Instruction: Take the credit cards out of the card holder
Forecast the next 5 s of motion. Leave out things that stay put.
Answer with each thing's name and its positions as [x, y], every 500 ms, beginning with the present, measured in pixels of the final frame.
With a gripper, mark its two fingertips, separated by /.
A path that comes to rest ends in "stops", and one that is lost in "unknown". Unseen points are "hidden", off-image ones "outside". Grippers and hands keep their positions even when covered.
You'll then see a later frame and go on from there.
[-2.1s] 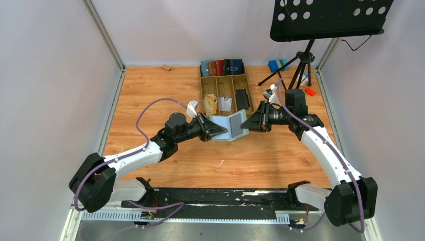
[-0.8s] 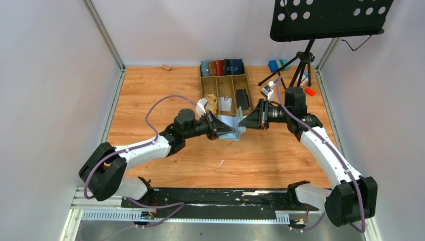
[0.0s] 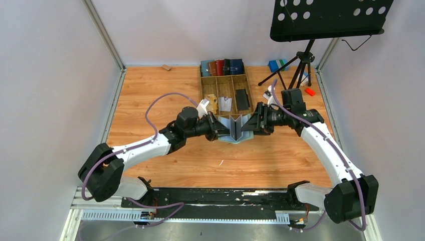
pale green card holder: [236, 128] [236, 128] [236, 127] [235, 125] [234, 124] [233, 125] [232, 127] [236, 122] [238, 120] [237, 119] [228, 123]
black credit card: [233, 127] [231, 127] [229, 126] [227, 125] [226, 125] [225, 125] [224, 126] [228, 122] [230, 119] [231, 117] [236, 115]
black credit card: [238, 127] [240, 127] [243, 125] [243, 123] [242, 123] [240, 124] [240, 126] [244, 122] [246, 119] [245, 119] [235, 123]
robot's left gripper: [233, 133]/[233, 133] [232, 132]/[232, 132] [232, 130]/[232, 130] [220, 126]/[222, 121] [220, 127]/[222, 121] [221, 127]/[221, 127] [221, 128]/[221, 128] [224, 122]/[224, 122] [227, 120]/[227, 120] [226, 120]/[226, 120] [218, 121]/[218, 121]
robot's right gripper: [242, 130]/[247, 132] [246, 129]/[251, 133] [246, 128]/[248, 131] [246, 127]/[246, 127] [245, 124]/[245, 124] [246, 122]/[251, 127] [250, 116]/[254, 117] [239, 123]/[242, 125] [237, 122]/[237, 123] [238, 122]/[238, 122] [242, 122]/[242, 122]

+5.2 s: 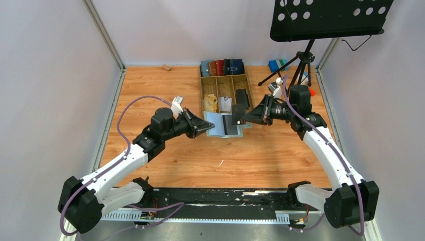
pale green card holder: [224, 125] [217, 140] [217, 143] [219, 142] [220, 140] [220, 140] [220, 140] [224, 135] [230, 124] [233, 114] [233, 111]
black credit card: [238, 114] [242, 110] [242, 99] [245, 93] [248, 88] [247, 87] [245, 96] [243, 99] stops
black credit card: [231, 125] [222, 141] [222, 144] [224, 144] [225, 143] [226, 144] [226, 143] [230, 138] [237, 125] [241, 114] [242, 110]
robot's left gripper: [213, 125]/[213, 125] [207, 139]/[207, 139] [208, 140]/[208, 140] [209, 140]/[209, 140] [213, 136]/[213, 136] [214, 137]/[214, 137] [214, 137]/[214, 137] [215, 134]/[215, 134] [222, 120]/[222, 120] [222, 112]/[222, 112] [222, 112]/[222, 112]
robot's right gripper: [243, 118]/[243, 118] [245, 112]/[245, 112] [244, 99]/[244, 99] [242, 92]/[242, 92] [246, 91]/[246, 91] [249, 90]/[249, 90] [245, 98]/[245, 98] [246, 95]/[254, 97] [245, 101]/[257, 104] [245, 122]/[253, 126] [244, 118]/[247, 121]

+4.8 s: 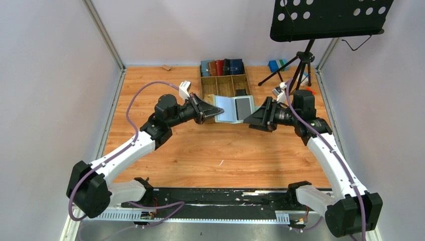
pale green card holder: [234, 109] [233, 114] [236, 119] [237, 122] [233, 122] [230, 122] [229, 122] [228, 124] [228, 126] [230, 126] [232, 125]
black credit card: [243, 109] [241, 112] [244, 117] [244, 118] [240, 118] [236, 117] [235, 118] [233, 120] [230, 123] [234, 122] [237, 121]
robot's left gripper: [223, 110]/[223, 110] [221, 115]/[221, 115] [213, 126]/[216, 123] [220, 123]/[222, 121] [230, 122]/[233, 119] [232, 120]/[232, 119] [230, 120]/[230, 120] [228, 122]/[228, 122] [225, 126]/[225, 126] [232, 124]/[232, 124] [233, 123]/[233, 123]
robot's right gripper: [245, 121]/[249, 124] [244, 117]/[246, 119] [245, 121]/[245, 121] [248, 124]/[248, 124] [242, 122]/[242, 122] [240, 122]/[240, 122] [240, 121]/[240, 124] [242, 121]/[242, 121] [242, 123]/[242, 123] stops

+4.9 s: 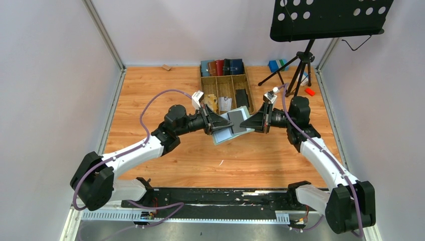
black credit card: [237, 121] [237, 122] [237, 122] [238, 121] [238, 121] [238, 121] [236, 121] [235, 121] [234, 120] [231, 120] [226, 120]

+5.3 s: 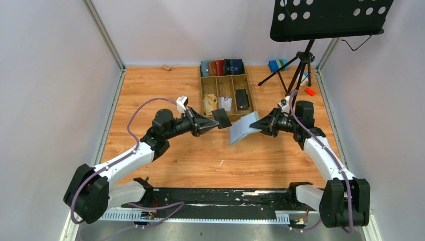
pale green card holder: [244, 128] [250, 139] [253, 141] [256, 138] [256, 137] [249, 133] [238, 125] [233, 125] [231, 130] [225, 139] [221, 152]
black credit card: [222, 118] [227, 110] [235, 102] [242, 99] stops
robot's left gripper: [219, 123]/[219, 123] [225, 111]/[225, 111] [235, 104]/[235, 104] [242, 100]/[242, 100] [242, 99]/[245, 98] [232, 105]/[238, 102] [219, 131]/[227, 121] [222, 130]/[224, 126] [223, 131]/[223, 130] [219, 139]/[219, 139] [211, 146]/[213, 146]
robot's right gripper: [250, 126]/[250, 126] [256, 137]/[256, 137] [259, 137]/[259, 137] [261, 136]/[261, 136] [261, 136]/[261, 136] [257, 131]/[257, 131] [245, 122]/[245, 122] [243, 122]/[243, 122] [234, 131]/[237, 132] [227, 142]/[232, 143] [230, 145]/[237, 145]

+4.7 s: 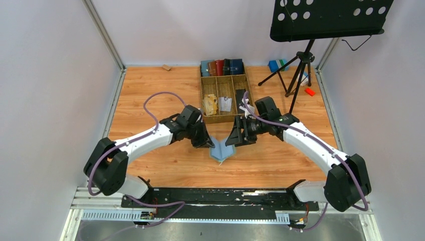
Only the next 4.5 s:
robot's left gripper: [214, 147]/[214, 146] [209, 148]/[218, 148] [223, 152]/[231, 151] [228, 157]/[232, 156] [225, 154]/[226, 153] [210, 148]/[212, 148] [175, 124]/[194, 122] [148, 129]/[169, 129] [139, 131]/[158, 130] [140, 121]/[159, 120]
robot's right gripper: [226, 144]/[234, 145] [237, 141]/[243, 142] [250, 146]/[255, 148] [248, 149]/[251, 150] [239, 152]/[240, 152] [250, 139]/[251, 139] [258, 120]/[273, 121] [267, 121]/[286, 121] [279, 123]/[298, 124] [277, 120]/[295, 120]

